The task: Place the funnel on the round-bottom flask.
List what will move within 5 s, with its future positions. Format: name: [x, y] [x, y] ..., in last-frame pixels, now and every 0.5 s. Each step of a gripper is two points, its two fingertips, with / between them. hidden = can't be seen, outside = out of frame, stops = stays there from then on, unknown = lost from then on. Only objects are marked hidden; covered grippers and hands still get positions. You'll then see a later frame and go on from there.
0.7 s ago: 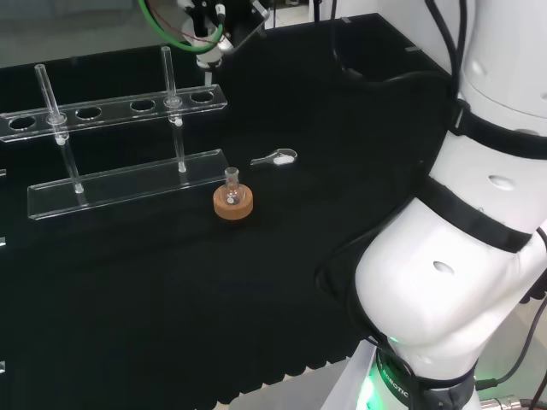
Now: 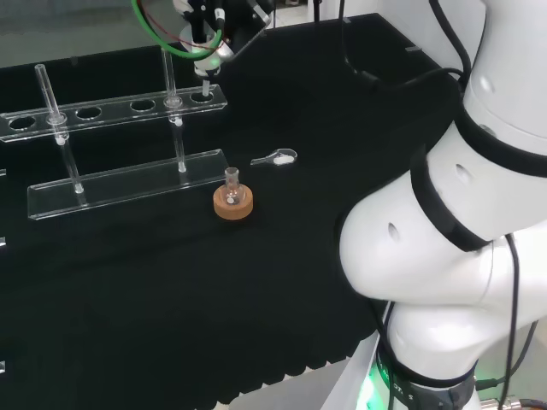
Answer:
robot gripper: [199, 51]/[220, 58] [199, 66]/[220, 72] [201, 79]/[222, 84] [204, 85]/[225, 90] [207, 90]/[228, 95] [213, 105]/[234, 110] [218, 120]/[239, 125] [220, 127]/[242, 132] [222, 134]/[244, 139] [223, 141]/[245, 146] [224, 147]/[245, 152]

